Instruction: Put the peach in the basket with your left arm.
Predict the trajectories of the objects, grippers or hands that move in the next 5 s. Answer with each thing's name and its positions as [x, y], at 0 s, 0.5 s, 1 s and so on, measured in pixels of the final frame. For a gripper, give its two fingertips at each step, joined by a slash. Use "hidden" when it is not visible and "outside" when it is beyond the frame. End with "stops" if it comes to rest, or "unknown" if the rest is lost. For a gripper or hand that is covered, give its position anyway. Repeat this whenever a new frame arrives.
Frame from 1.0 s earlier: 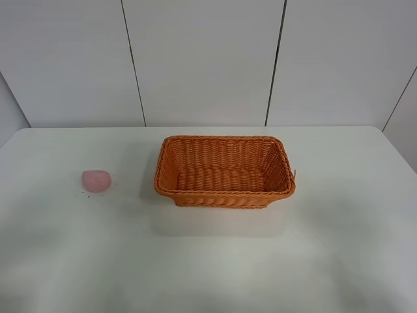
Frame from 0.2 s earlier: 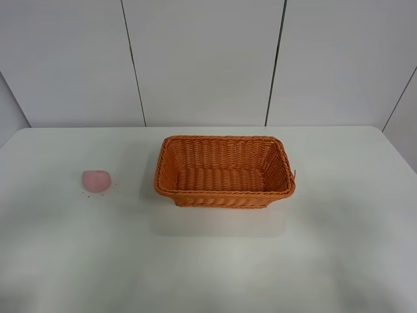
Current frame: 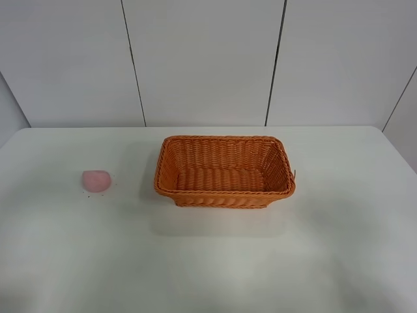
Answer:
pink peach: [96, 181] [96, 181] [96, 181] [94, 172] [87, 152] [81, 132] [86, 115] [151, 121] [203, 163] [216, 180] [219, 184]
black gripper: outside [20, 154]/[52, 154] [62, 156]/[95, 155] [77, 163]/[103, 162] [78, 147]/[94, 145] [78, 131]/[85, 127] [87, 116]/[88, 112] [151, 123]/[153, 118] [203, 165]/[205, 160] [208, 177]/[223, 179] [197, 150]/[225, 160]

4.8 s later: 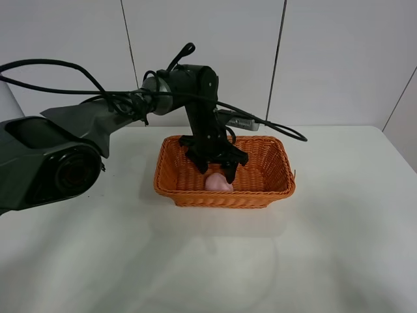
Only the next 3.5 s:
black gripper: [203, 173]/[230, 183] [190, 127]/[218, 137] [141, 127]/[170, 132] [93, 126]/[122, 127] [33, 148]/[71, 148] outside outside outside

